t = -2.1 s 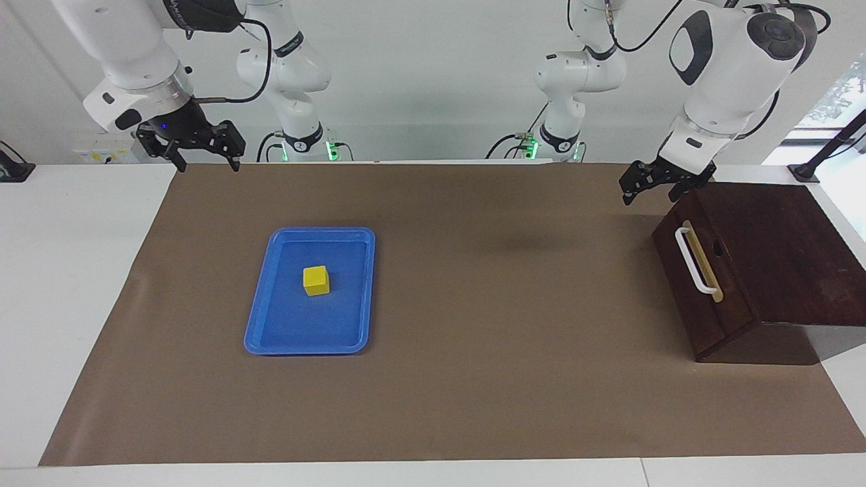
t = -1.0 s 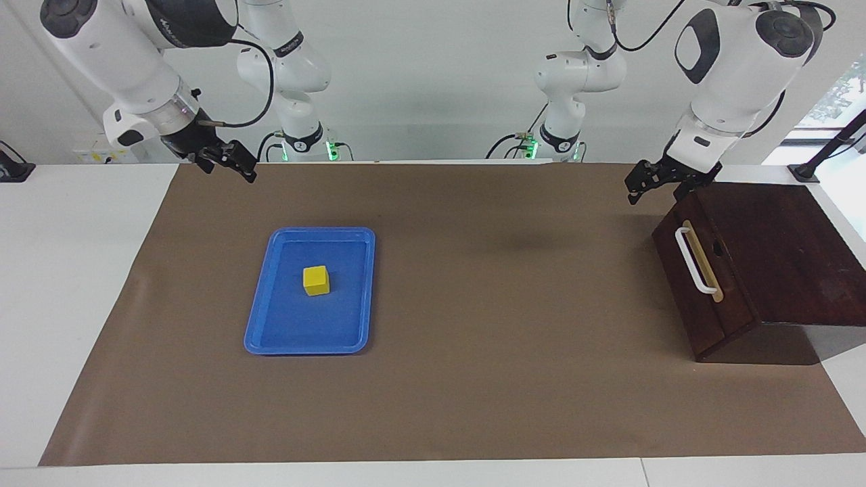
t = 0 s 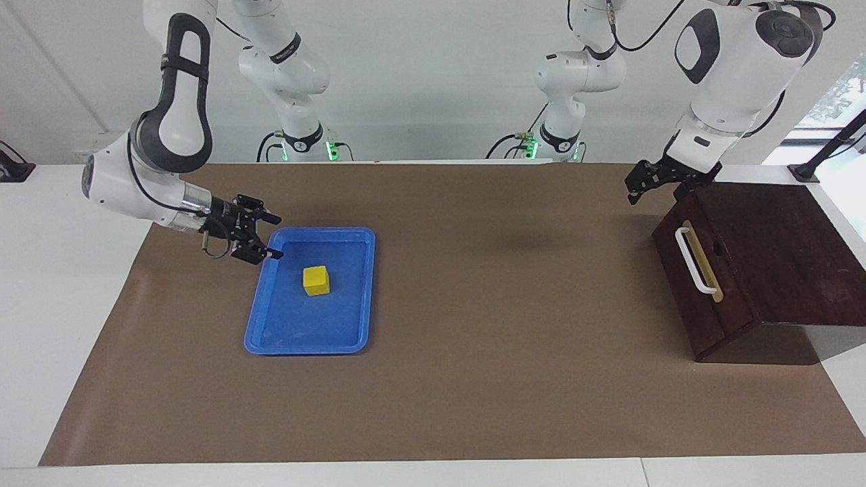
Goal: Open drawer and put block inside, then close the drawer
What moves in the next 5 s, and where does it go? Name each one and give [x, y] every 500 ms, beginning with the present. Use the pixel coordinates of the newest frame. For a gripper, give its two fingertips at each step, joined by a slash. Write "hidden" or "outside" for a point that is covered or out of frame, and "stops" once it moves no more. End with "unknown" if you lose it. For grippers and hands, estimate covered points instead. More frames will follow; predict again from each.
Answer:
yellow block: [315, 280] [315, 280] [315, 280] [315, 280] [315, 280] [315, 282] [315, 285] [345, 261] [379, 234] [406, 222] [406, 223]
wooden drawer with white handle: [741, 264] [741, 264] [741, 264] [741, 264] [741, 264] [741, 264] [739, 264] [721, 263] [702, 263] [687, 264] [686, 264]
robot's left gripper: [634, 201]/[676, 197] [630, 201]/[672, 197] [643, 223]/[690, 216] [652, 267]/[699, 262] [667, 272]/[714, 267] [663, 273]/[708, 268] [651, 272]/[696, 269] [623, 269]/[666, 268] [606, 266]/[649, 264] [588, 263]/[630, 263] [586, 251]/[630, 250]
robot's right gripper: [279, 224]/[281, 255] [289, 246]/[291, 279] [299, 263]/[299, 295] [307, 266]/[309, 297] [311, 267]/[313, 298] [311, 272]/[313, 297] [312, 279]/[313, 297] [319, 266]/[319, 286] [371, 225]/[374, 246] [400, 212]/[404, 233] [399, 214]/[403, 235]

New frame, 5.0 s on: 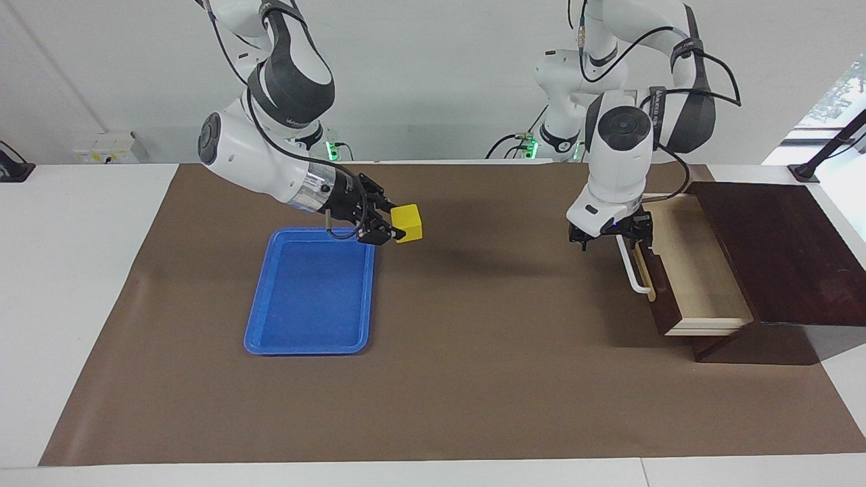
yellow block: [406, 223] [408, 222] [436, 215] [462, 209] [477, 205] [478, 205] [477, 206] [477, 209] [481, 212] [517, 223] [602, 234]
robot's left gripper: [586, 249]/[630, 247] [575, 231]/[614, 217] [531, 225]/[545, 195] [525, 225]/[520, 190] [505, 230]/[496, 194] [495, 226]/[487, 190] [490, 221]/[485, 199] [490, 221]/[485, 200] [493, 223]/[487, 202] [518, 234]/[513, 212] [623, 255]/[616, 232]
robot's right gripper: [399, 214]/[403, 235] [399, 214]/[403, 235] [430, 206]/[434, 227] [456, 199]/[460, 220] [469, 196]/[474, 216] [472, 195]/[477, 215] [471, 198]/[475, 218] [470, 199]/[475, 219] [466, 188]/[470, 224] [385, 204]/[393, 239] [293, 196]/[325, 214]

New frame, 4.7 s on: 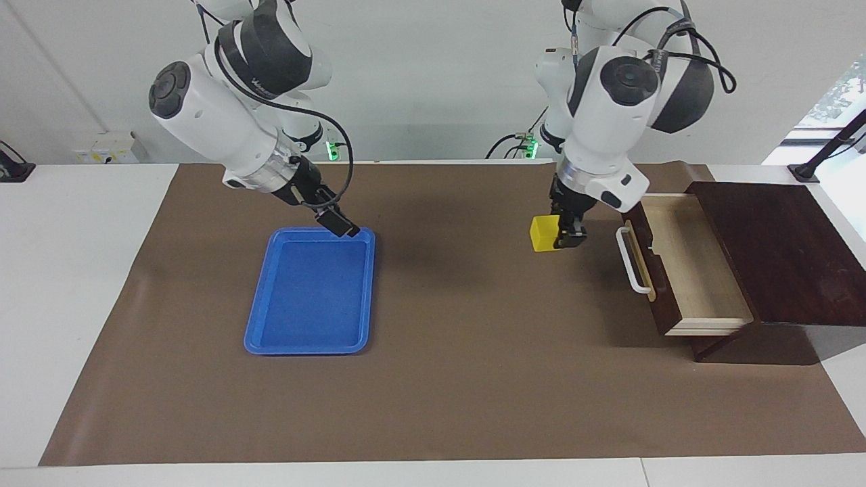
yellow block: [545, 233] [645, 235] [682, 238] [676, 249] [669, 253] [667, 253] [668, 254] [668, 254] [669, 254] hidden hidden
wooden drawer with white handle: [686, 264] [686, 264] [686, 264] [686, 264] [686, 264] [686, 264] [686, 264] [686, 264] [687, 263] [707, 262] [733, 263]
robot's left gripper: [560, 246]/[555, 224] [670, 252]/[663, 230] [697, 251]/[690, 230] [690, 262]/[682, 241] [679, 266]/[671, 246] [677, 267]/[668, 243] [685, 258]/[674, 223] [642, 258]/[634, 223] [642, 273]/[632, 239] [668, 273]/[657, 239] [718, 270]/[703, 238]
robot's right gripper: [336, 202]/[355, 231] [263, 190]/[303, 201] [198, 165]/[248, 164] [196, 147]/[245, 148] [194, 165]/[242, 166] stops

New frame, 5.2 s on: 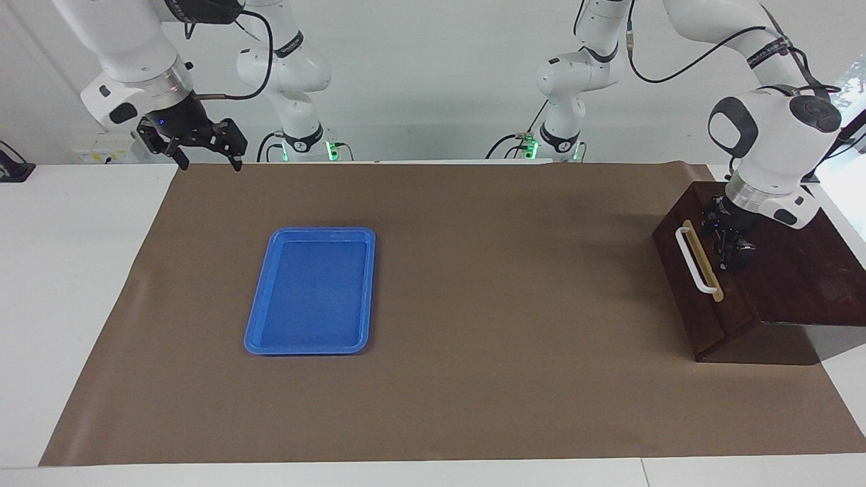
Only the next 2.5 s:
robot's left gripper: [719, 270]/[704, 238] [711, 270]/[699, 237] [662, 258]/[670, 228] [651, 218]/[684, 200] [642, 210]/[678, 199] [635, 203]/[677, 200]

